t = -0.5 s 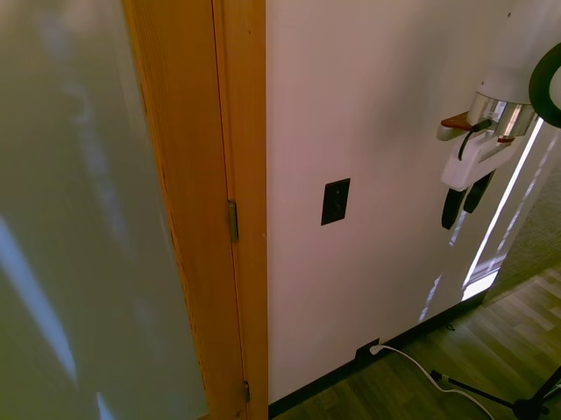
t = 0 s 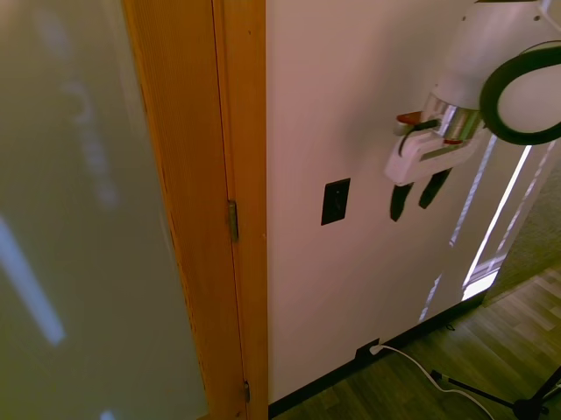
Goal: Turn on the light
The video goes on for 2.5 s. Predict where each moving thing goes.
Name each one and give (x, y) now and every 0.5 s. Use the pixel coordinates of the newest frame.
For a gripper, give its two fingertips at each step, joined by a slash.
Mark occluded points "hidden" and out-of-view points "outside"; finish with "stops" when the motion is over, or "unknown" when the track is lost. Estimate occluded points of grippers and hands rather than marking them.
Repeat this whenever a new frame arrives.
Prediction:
white robot gripper with black fingers: (394, 220)/(422, 207) (353, 227)/(384, 215) (329, 220)/(361, 210) (324, 216)/(347, 209) (327, 217)/(341, 211) (332, 215)/(340, 212)

